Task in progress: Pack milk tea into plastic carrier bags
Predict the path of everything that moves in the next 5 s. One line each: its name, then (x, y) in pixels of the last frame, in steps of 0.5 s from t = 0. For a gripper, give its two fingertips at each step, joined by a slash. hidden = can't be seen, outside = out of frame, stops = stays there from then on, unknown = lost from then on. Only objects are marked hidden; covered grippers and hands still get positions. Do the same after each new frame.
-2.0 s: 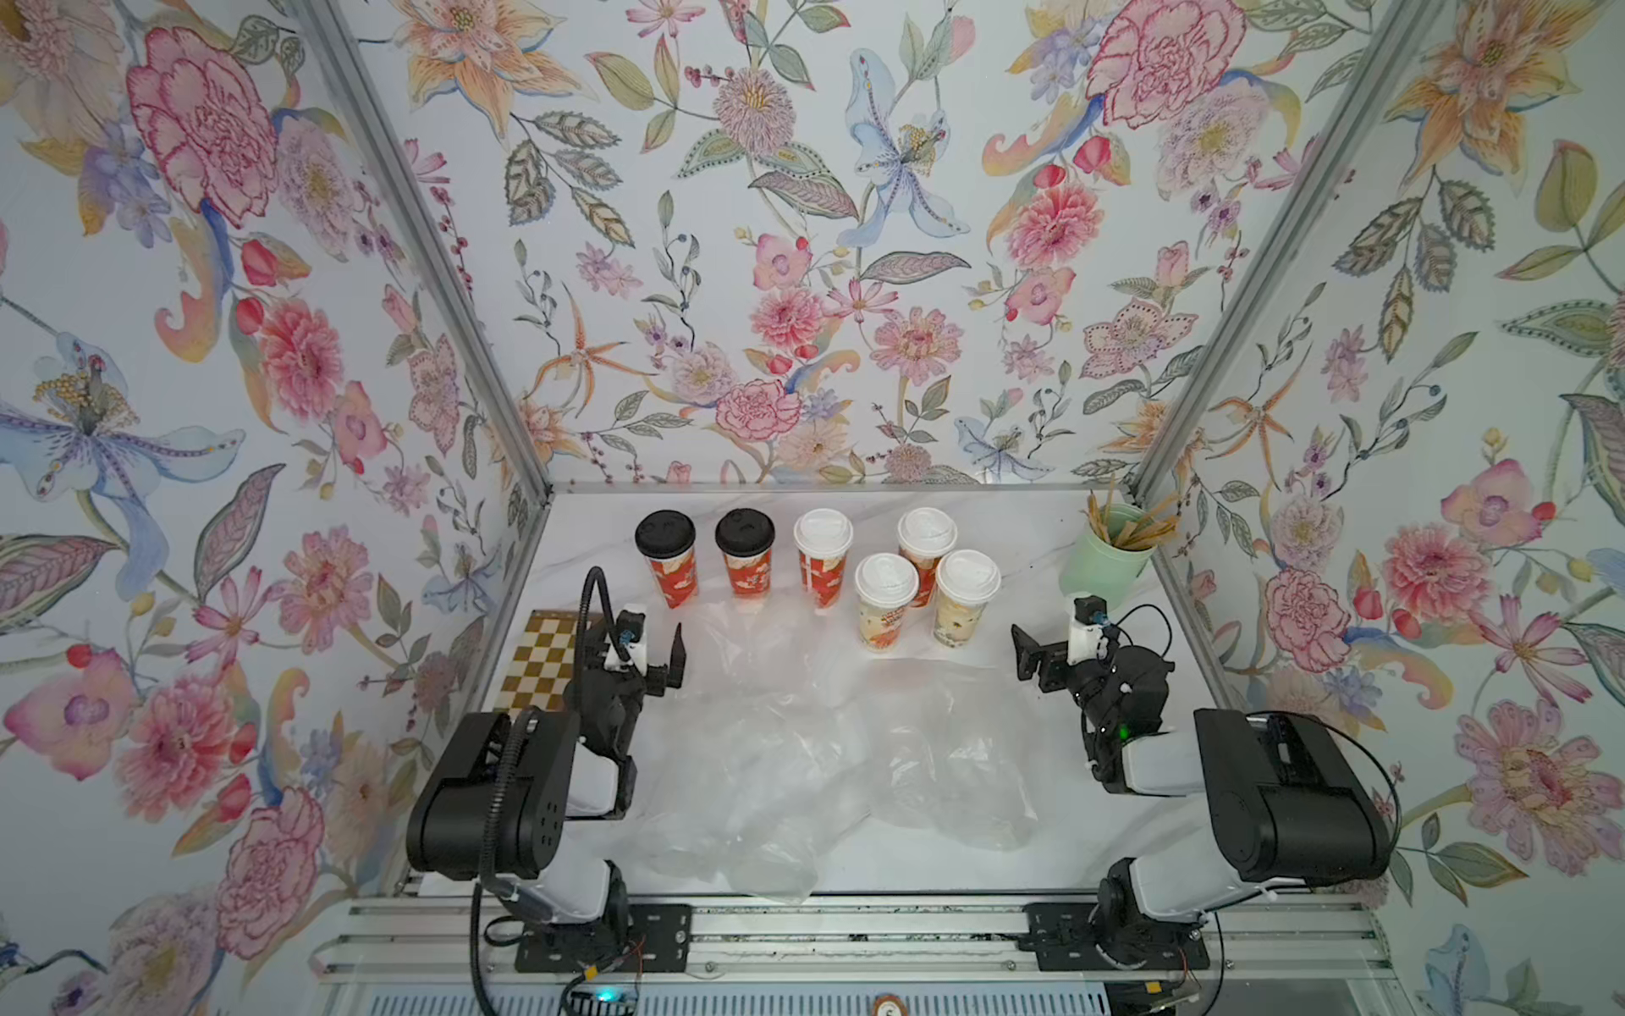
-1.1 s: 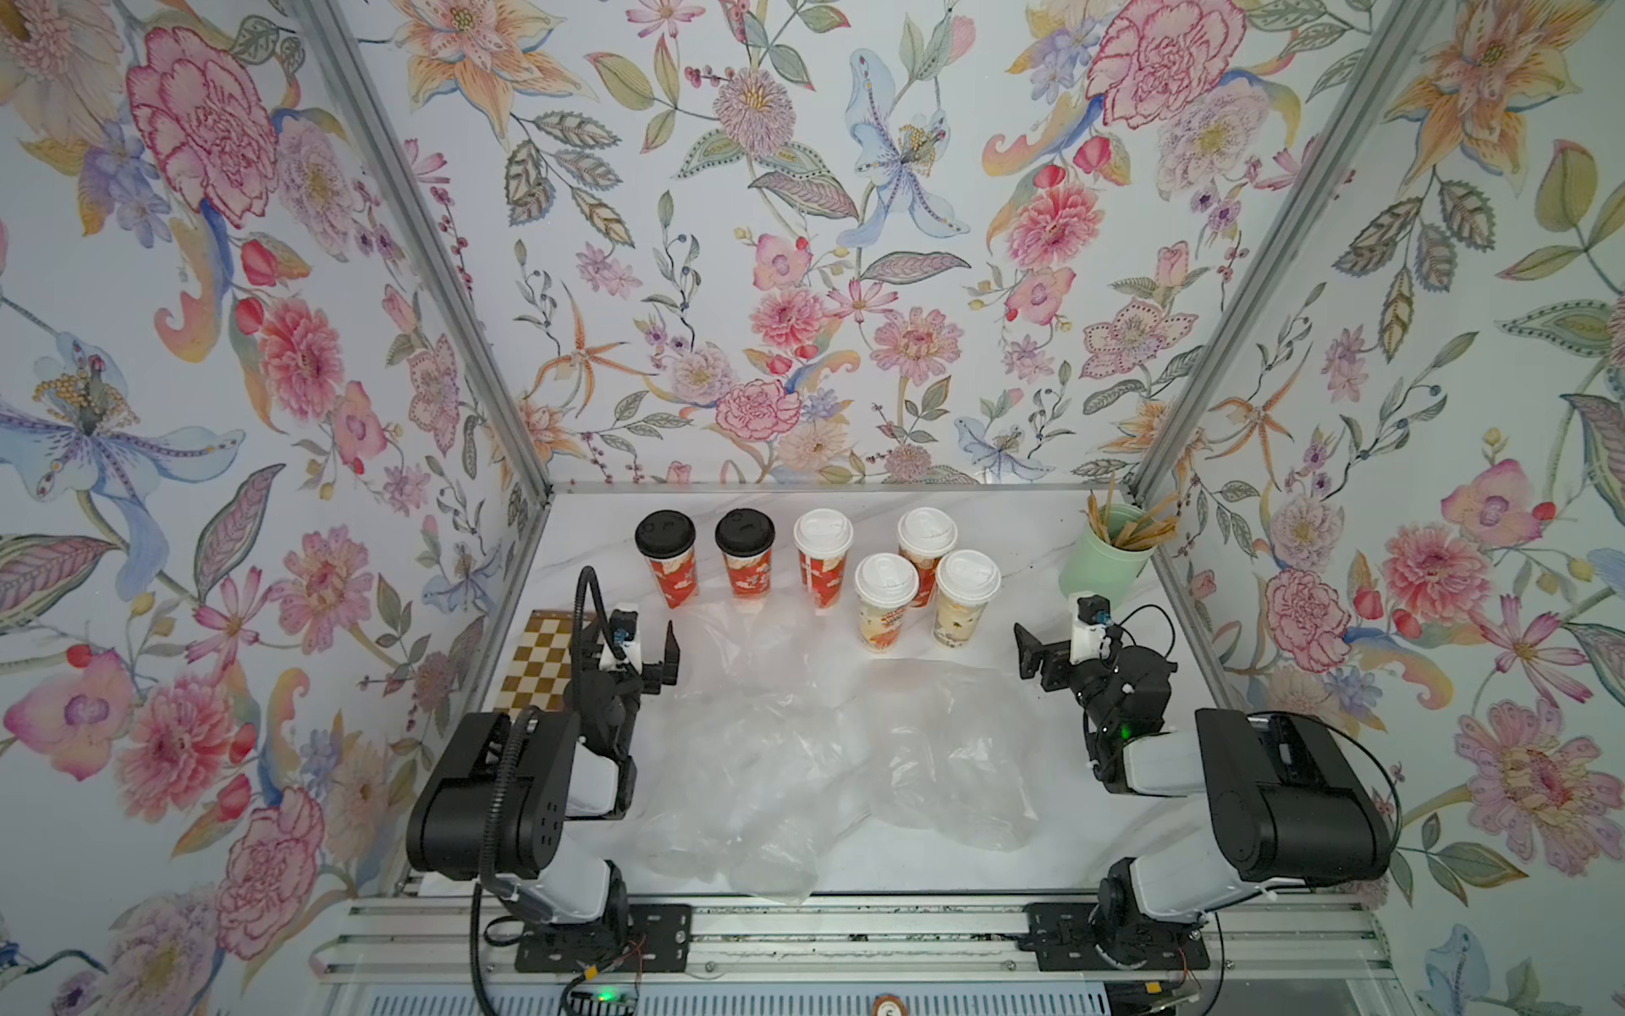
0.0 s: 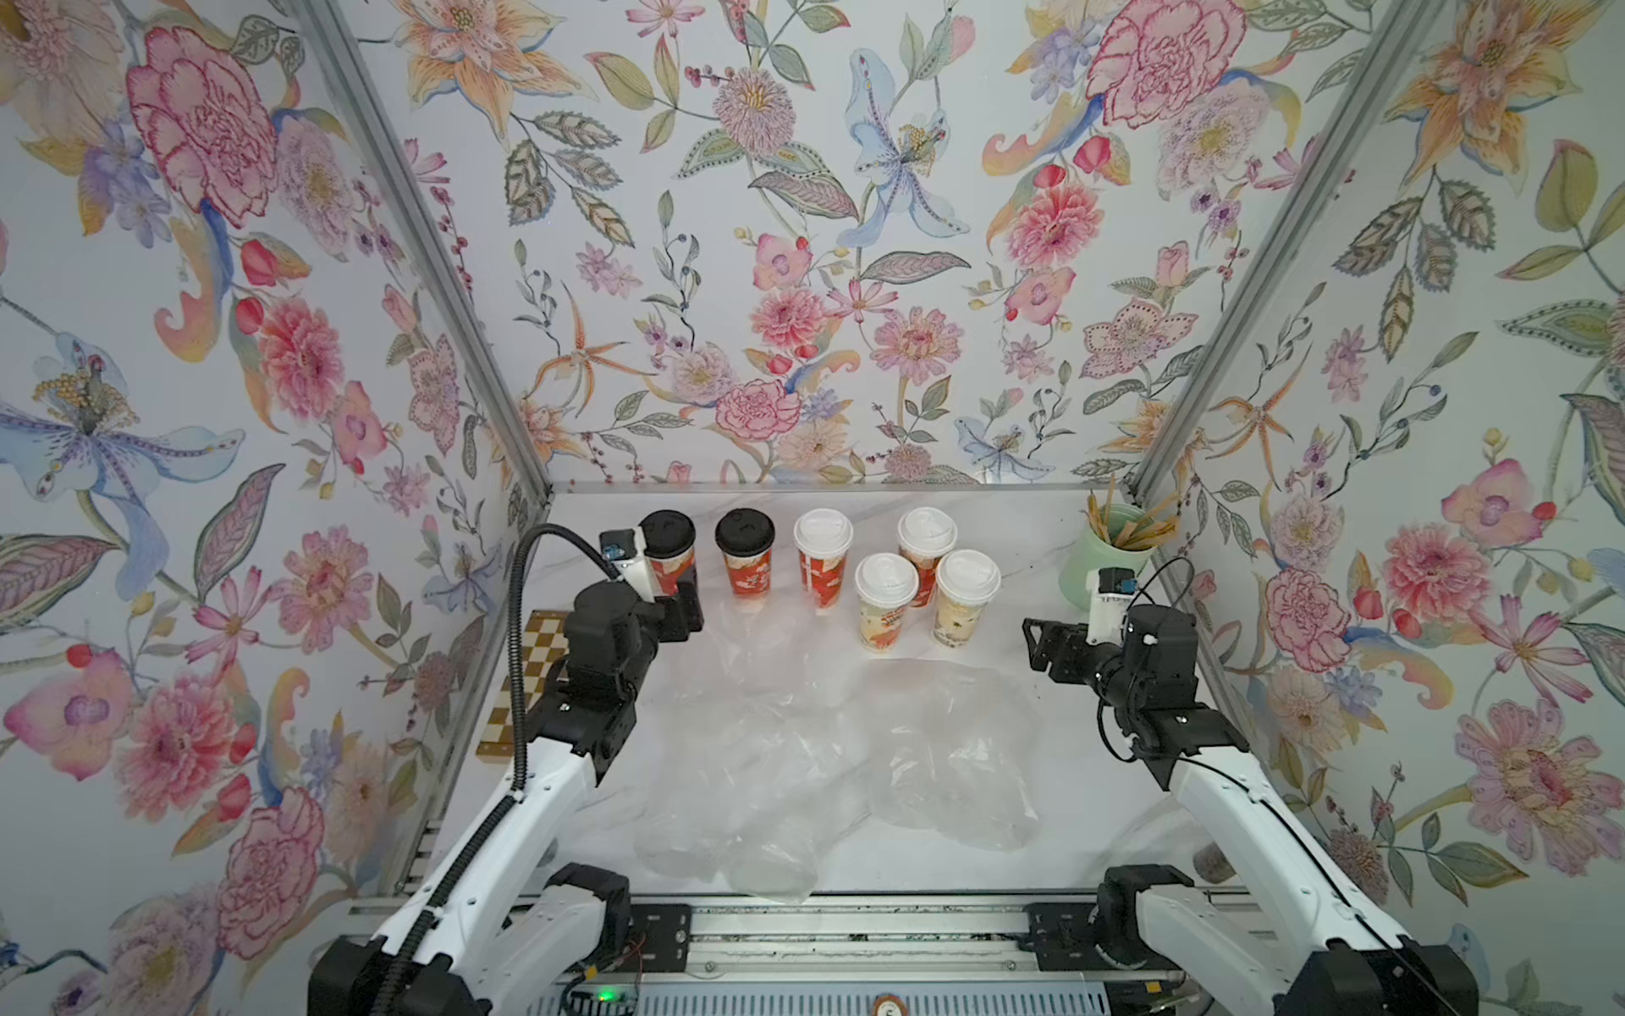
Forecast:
translucent plastic carrier bag: (945, 752) (945, 752) (945, 752) (955, 744) (993, 679) (966, 686) (955, 744) (946, 761) (938, 757) (929, 744) (905, 716)
left gripper: (617, 582)/(691, 579) (812, 640)/(853, 655) (873, 663)/(901, 678) (871, 658)/(899, 673) (843, 594)/(884, 603) (840, 567)/(885, 593) (869, 607)/(888, 676) (868, 645)/(878, 731) (857, 673)/(857, 737) (862, 701)/(862, 722) (869, 676)/(869, 683)
right gripper: (1023, 622)/(1094, 620) (1006, 688)/(1046, 663) (993, 721)/(1026, 688) (1016, 709)/(1023, 701) (1030, 660)/(1036, 652) (1009, 699)/(1014, 693) (1019, 742)/(1024, 733) (1018, 744)/(1023, 734) (1019, 742)/(1025, 731) (1016, 730)/(1028, 705) (1016, 693)/(1044, 651)

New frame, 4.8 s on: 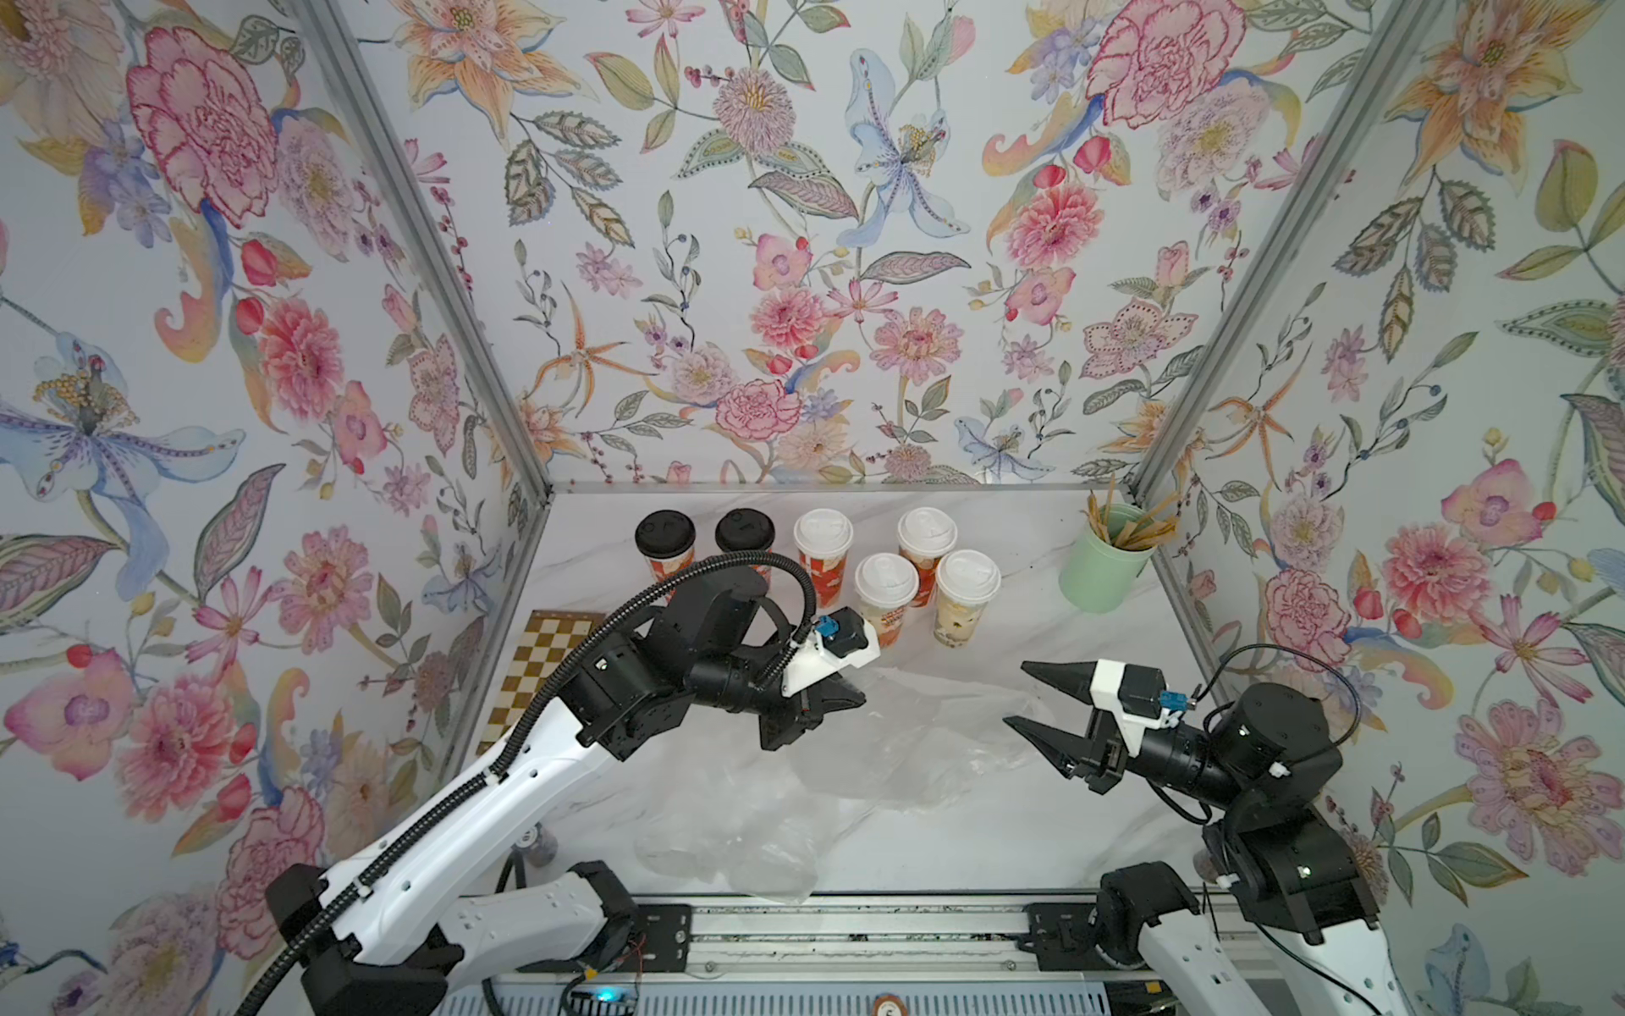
translucent plastic carrier bag: (911, 737) (895, 686) (935, 679) (978, 706) (974, 755) (947, 765) (949, 752) (951, 731) (945, 691) (920, 681) (902, 677)
left gripper: (866, 693)/(866, 701) (874, 649)/(874, 657) (918, 655)/(918, 662) (966, 686)/(966, 693) (979, 713)/(979, 721) (958, 711)/(958, 718) (948, 714)/(948, 721) (933, 700)/(933, 707) (908, 663)/(908, 671) (890, 653)/(890, 661) (884, 647)/(884, 654)
right gripper: (1003, 719)/(1021, 665) (1035, 655)/(1080, 629) (1037, 657)/(1069, 644) (1038, 687)/(1056, 679) (1036, 709)/(1053, 698) (1009, 692)/(1022, 681) (990, 679)/(998, 670) (995, 668)/(1000, 663) (1001, 662)/(1006, 657) (976, 671)/(981, 664) (952, 685)/(957, 677)

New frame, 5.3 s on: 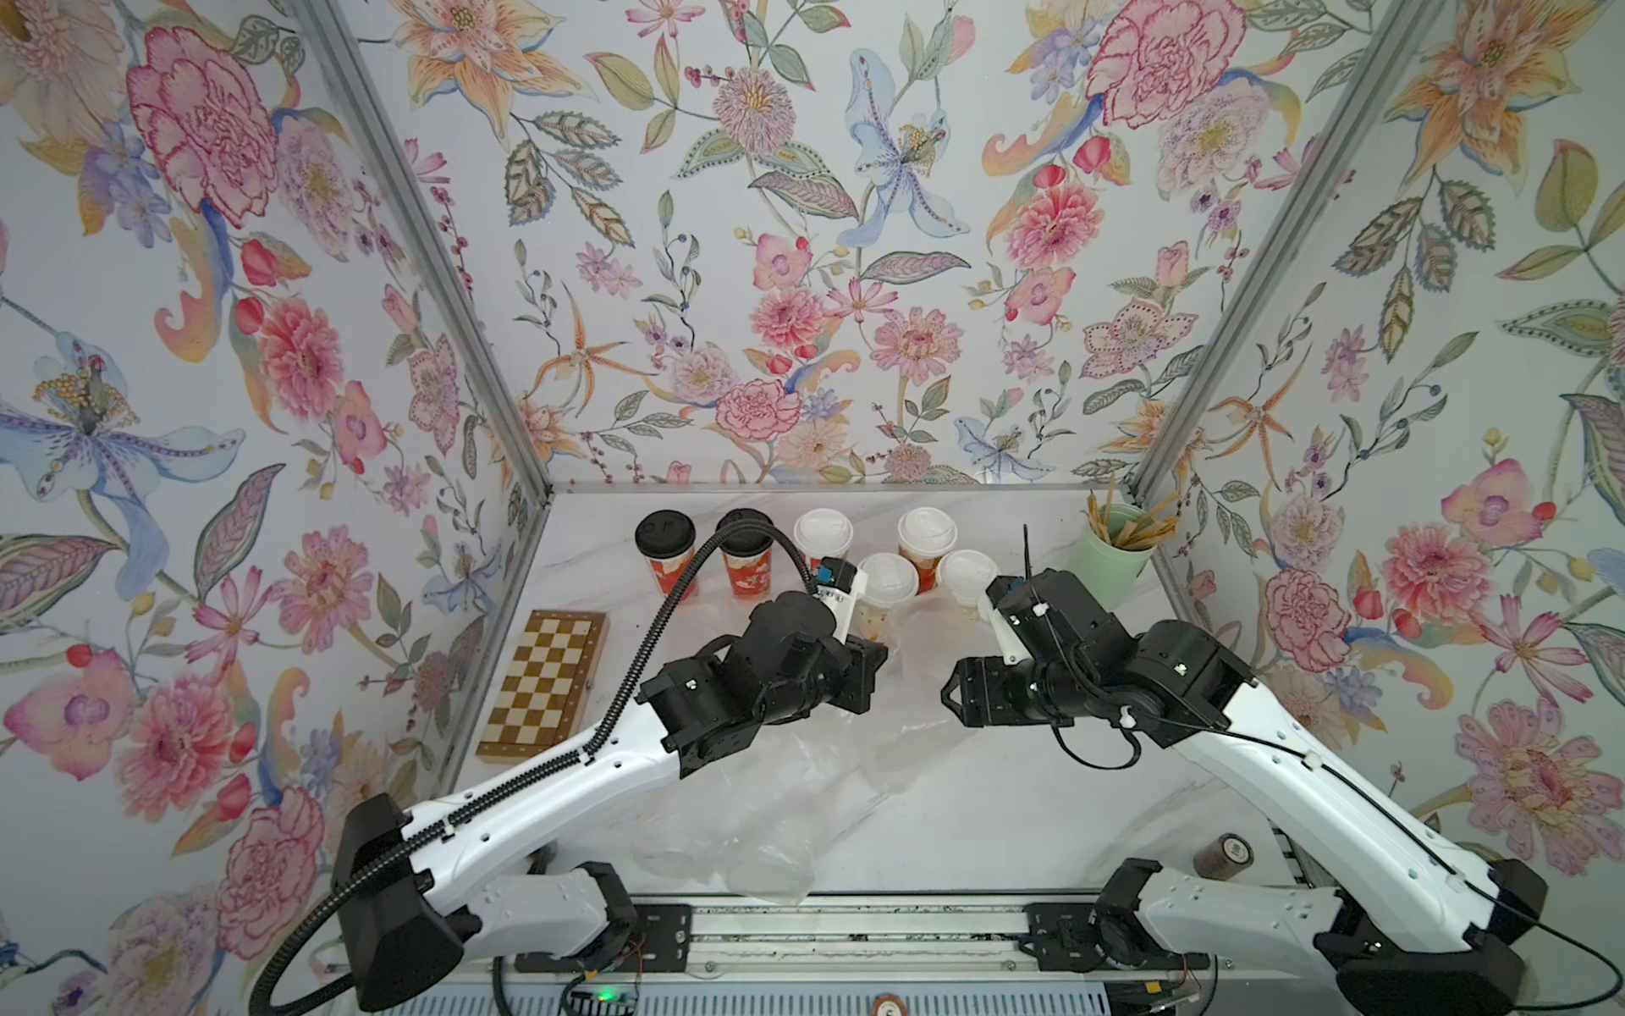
translucent plastic carrier bag: (896, 678) (886, 681) (900, 695) (909, 704) stops
left gripper: (889, 645)/(889, 653) (881, 640)/(881, 648) (879, 658)/(879, 665) (880, 658)/(880, 665) (891, 641)/(891, 648) (899, 643)/(899, 650) (881, 643)/(882, 652) (873, 661)/(875, 671) (878, 703)/(881, 713) (867, 702)/(870, 712) (858, 674)/(860, 682)
right gripper: (939, 696)/(945, 688) (957, 726)/(962, 719) (976, 712)/(981, 705) (979, 708)/(984, 700) (965, 709)/(970, 701) (960, 697)/(965, 690) (953, 690)/(959, 682) (947, 684)/(952, 676) (940, 680)/(946, 672) (945, 682)/(950, 674) (951, 692)/(956, 684)

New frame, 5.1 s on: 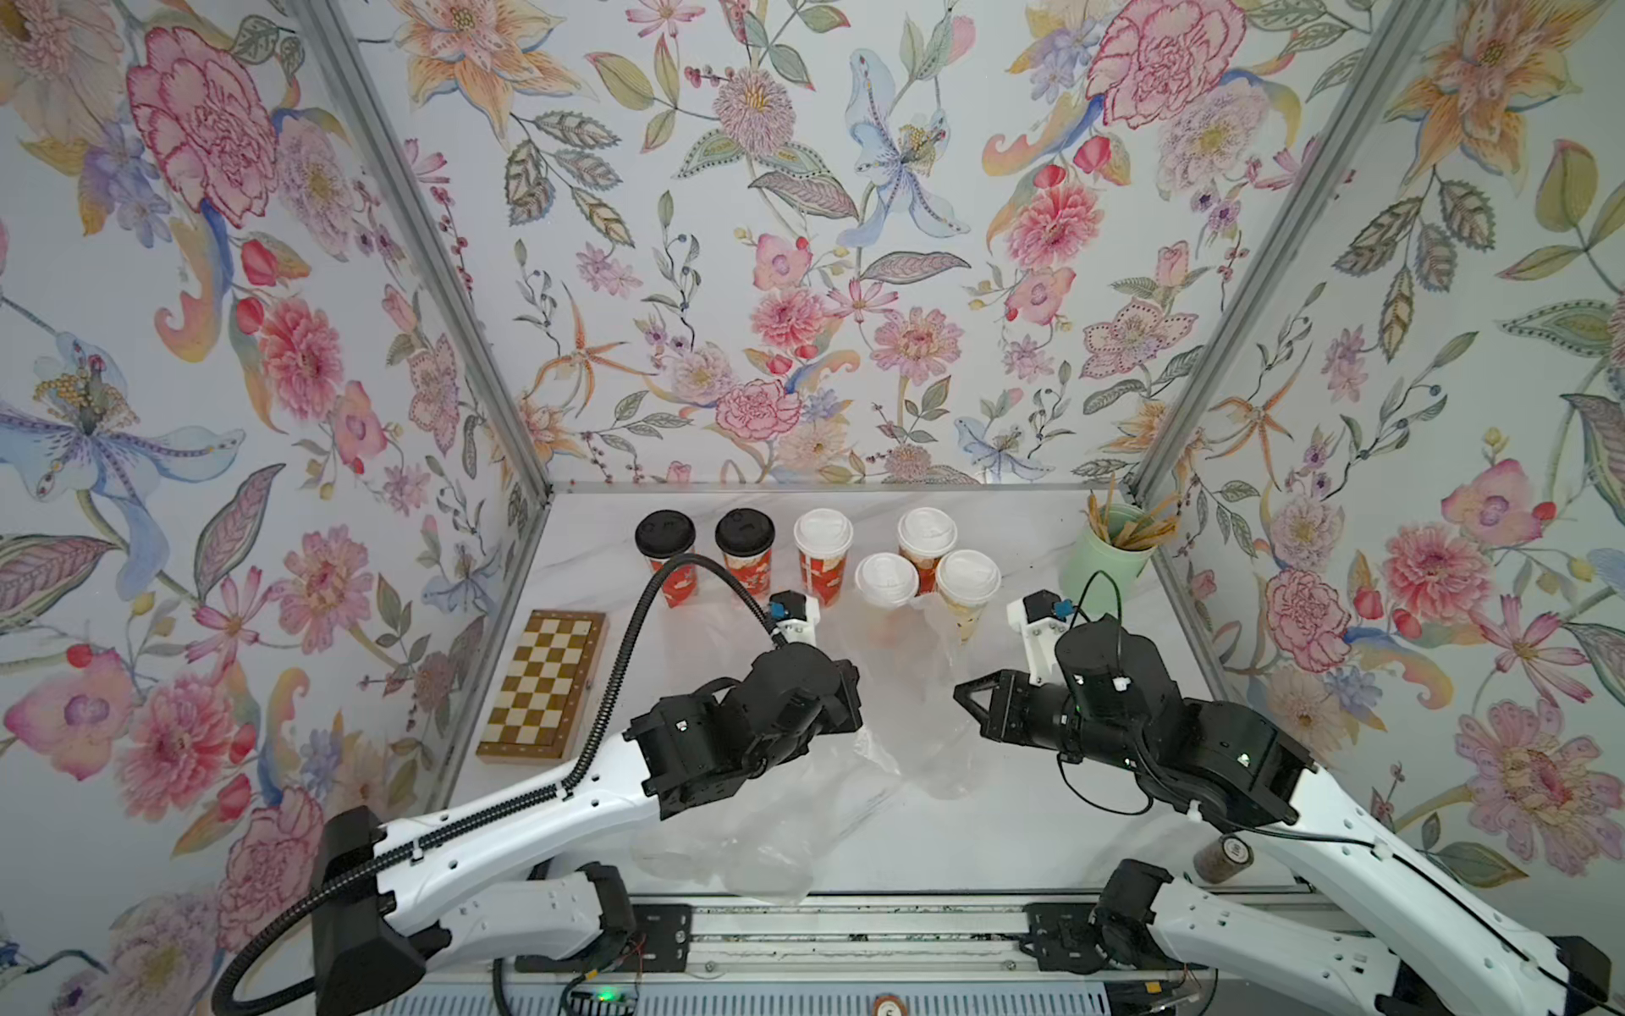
left gripper: (856, 668)/(858, 676) (871, 646)/(874, 653) (871, 661)/(874, 669) (879, 663)/(881, 671) (878, 662)/(880, 670) (883, 653)/(885, 661) (894, 638)/(896, 645) stops
right gripper: (952, 693)/(957, 686) (961, 707)/(966, 700) (957, 703)/(962, 695) (952, 678)/(957, 672) (949, 679)/(956, 673) (962, 658)/(973, 649) (984, 618)/(1000, 604) (973, 587)/(986, 556) (952, 584)/(971, 550) stops

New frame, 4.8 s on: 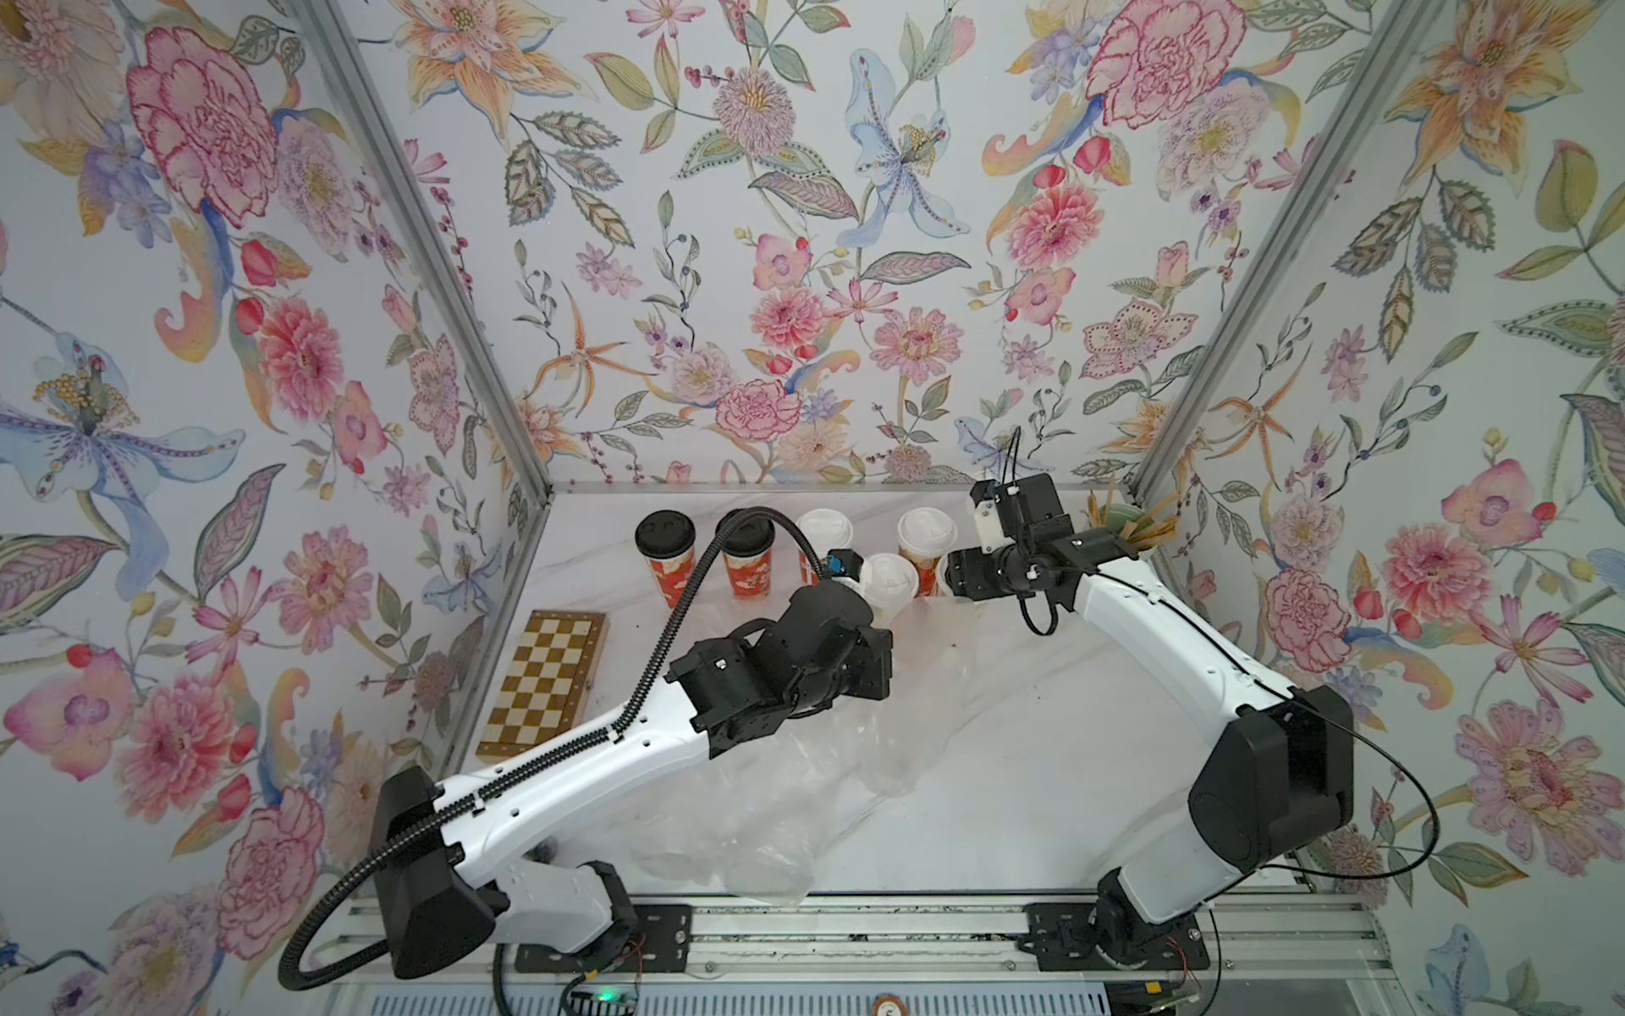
cream milk tea cup with white lid: (962, 597) (966, 600) (982, 607) (1004, 639) (1027, 618) (1025, 584) (997, 576) (962, 592) (926, 608) (915, 640) (910, 658)
right gripper: (945, 582)/(972, 554) (948, 582)/(978, 556) (964, 589)/(992, 561) (990, 619)/(1018, 593) (1023, 601)/(1053, 574) (1031, 565)/(1063, 537) (1001, 557)/(1034, 529) (955, 576)/(988, 546) (910, 594)/(943, 564) (895, 628)/(928, 602) (887, 646)/(922, 620)

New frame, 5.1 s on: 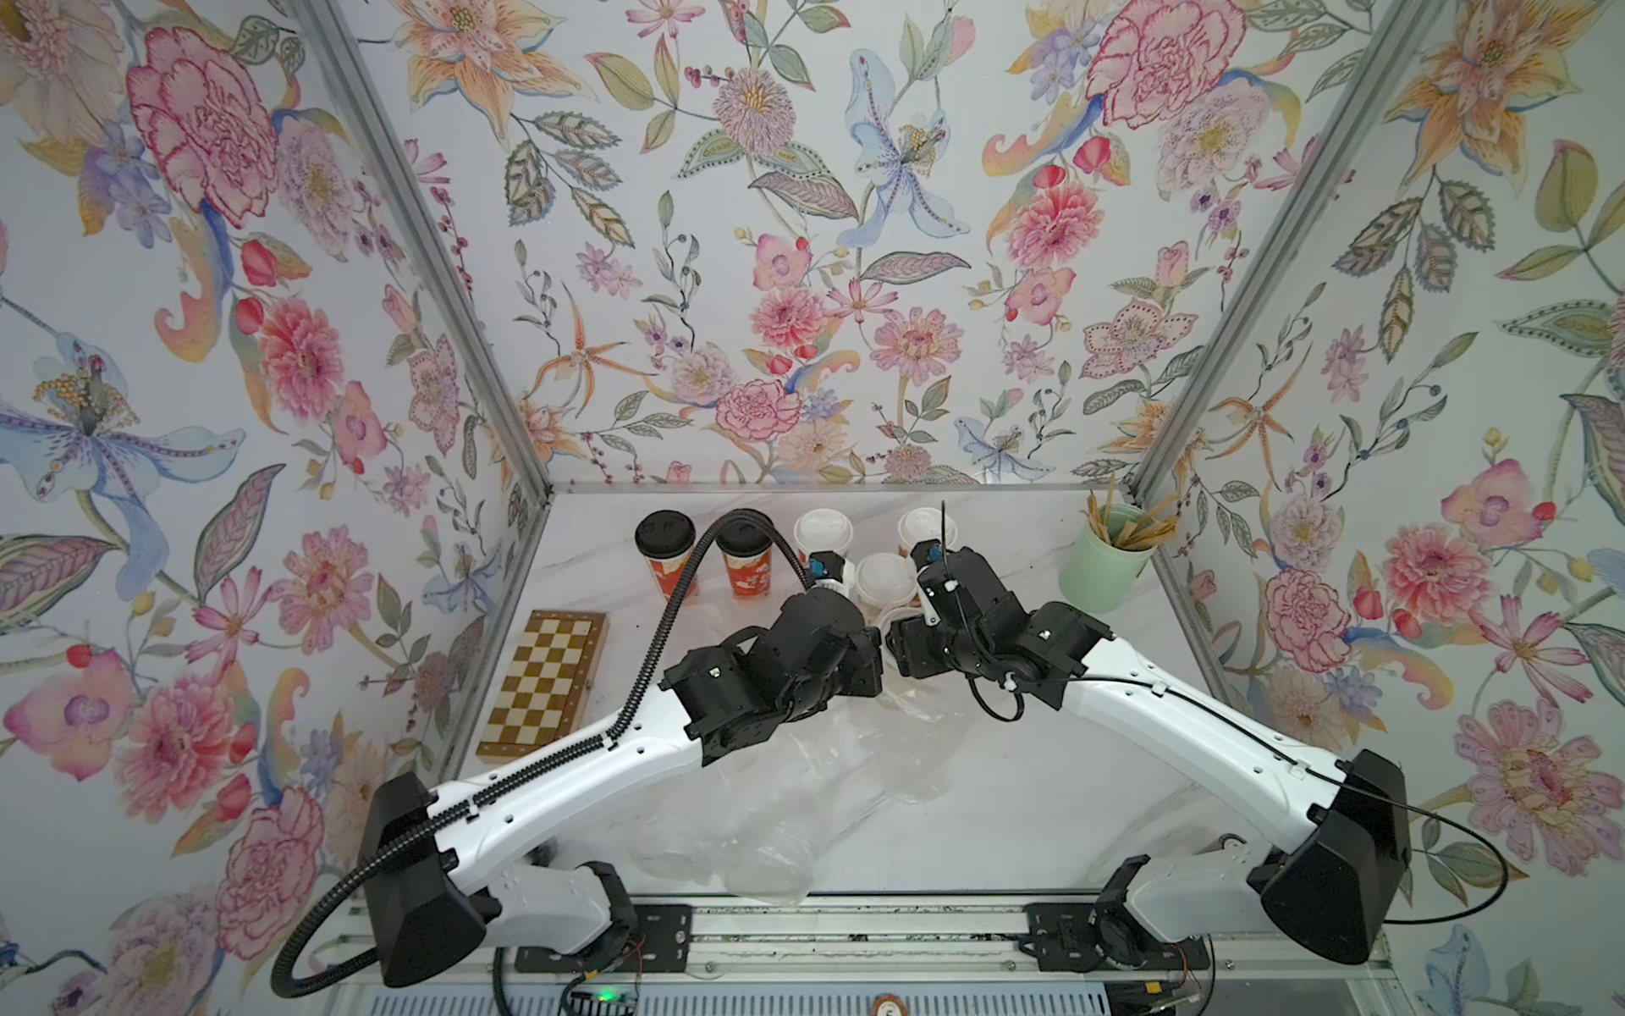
left gripper: (878, 630)/(881, 638) (866, 625)/(868, 632) (870, 638)/(872, 646) (875, 648)/(877, 655) (875, 654)/(877, 662) (872, 661)/(874, 669) stops
right gripper: (886, 648)/(922, 622) (889, 648)/(924, 622) (885, 642)/(920, 609) (897, 597)/(930, 563) (908, 549)/(941, 518) (887, 553)/(923, 523) (851, 582)/(891, 551) stops

